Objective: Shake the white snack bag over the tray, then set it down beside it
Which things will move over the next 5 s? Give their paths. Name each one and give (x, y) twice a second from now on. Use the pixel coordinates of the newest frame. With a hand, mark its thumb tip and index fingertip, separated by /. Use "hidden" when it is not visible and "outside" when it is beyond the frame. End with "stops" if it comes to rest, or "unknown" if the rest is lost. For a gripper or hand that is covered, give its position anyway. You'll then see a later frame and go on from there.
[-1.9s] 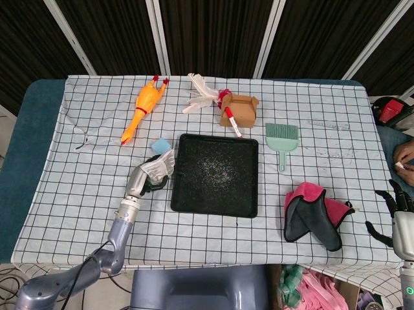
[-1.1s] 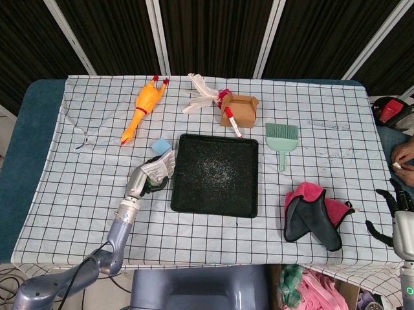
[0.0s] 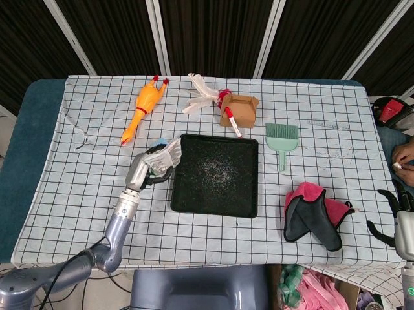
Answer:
white snack bag: (164, 158) (186, 141) (192, 145) (195, 148) (194, 149) (191, 147) (193, 148) (196, 150) (195, 150) (191, 150) (188, 150)
left robot hand: (171, 167)/(166, 145) (189, 153)/(190, 130) (189, 155)/(196, 135) (188, 158)/(198, 137) (186, 160)/(195, 138) (183, 159)/(192, 136) (184, 159)/(194, 137) (187, 160)/(197, 140) (186, 160)/(196, 139) (182, 160)/(192, 140) (180, 160)/(189, 139)
right robot hand: (368, 221)/(378, 191) (376, 220)/(387, 190) (378, 221)/(389, 190) (381, 221)/(392, 191) (383, 221)/(395, 191) (383, 221)/(395, 191) (383, 221)/(396, 191) (385, 220)/(398, 191) stops

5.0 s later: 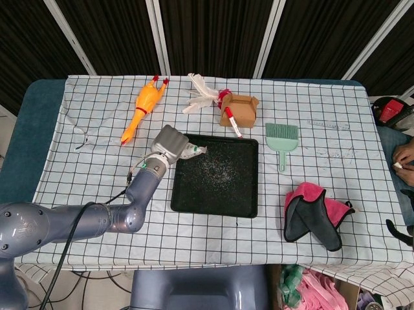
white snack bag: (188, 150) (199, 144) (202, 138) (185, 138) (135, 156) (139, 164) (149, 168) (155, 165) (162, 163) stops
left robot hand: (180, 160)/(189, 139) (190, 153)/(199, 133) (195, 148)/(204, 127) (188, 149)/(188, 125) (142, 165)/(133, 143) (146, 172)/(139, 151) (156, 175)/(149, 157) (161, 173)/(154, 155) (168, 171)/(160, 153) (169, 173)/(163, 154) (167, 175)/(165, 153)
right robot hand: (387, 220)/(400, 191) (387, 220)/(400, 191) (385, 220)/(398, 191) (383, 221)/(396, 191) (381, 221)/(393, 191) (380, 222)/(392, 191) (379, 222)/(391, 192) (381, 222)/(393, 192) stops

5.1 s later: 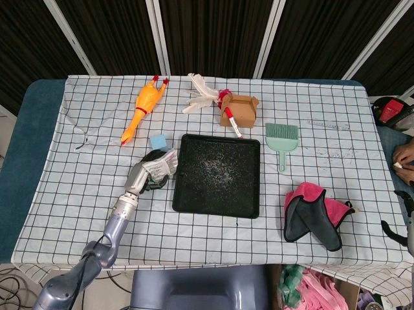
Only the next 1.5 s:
left robot hand: (167, 176)/(166, 152) (158, 178)/(158, 152) (127, 180)/(126, 153) (94, 183)/(97, 156)

